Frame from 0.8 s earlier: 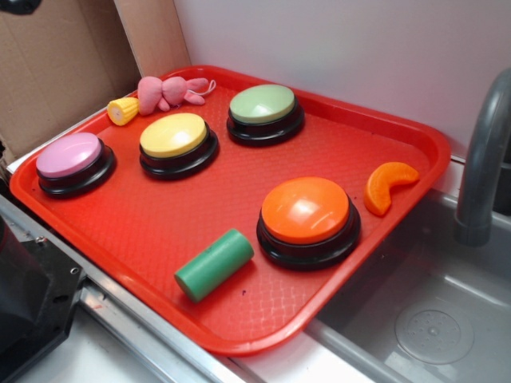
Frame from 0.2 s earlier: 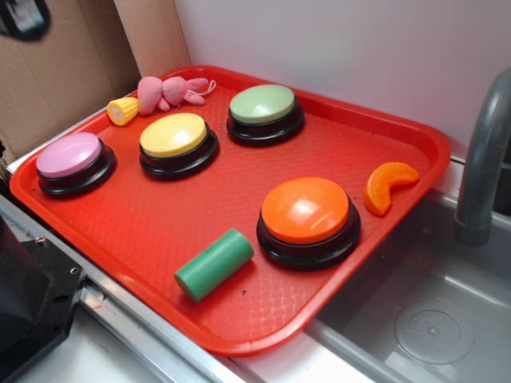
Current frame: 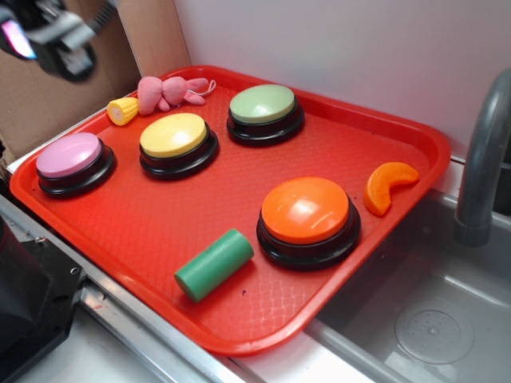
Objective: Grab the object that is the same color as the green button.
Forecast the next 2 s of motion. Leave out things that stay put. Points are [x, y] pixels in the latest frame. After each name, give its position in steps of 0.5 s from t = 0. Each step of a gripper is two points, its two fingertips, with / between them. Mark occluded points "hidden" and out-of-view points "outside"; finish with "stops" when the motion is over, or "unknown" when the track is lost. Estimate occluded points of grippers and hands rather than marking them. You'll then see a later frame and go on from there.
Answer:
robot's right gripper: [36, 47]/[76, 61] [134, 117]/[181, 140] [184, 191]/[230, 222] [208, 239]/[252, 274] [212, 245]/[246, 272]

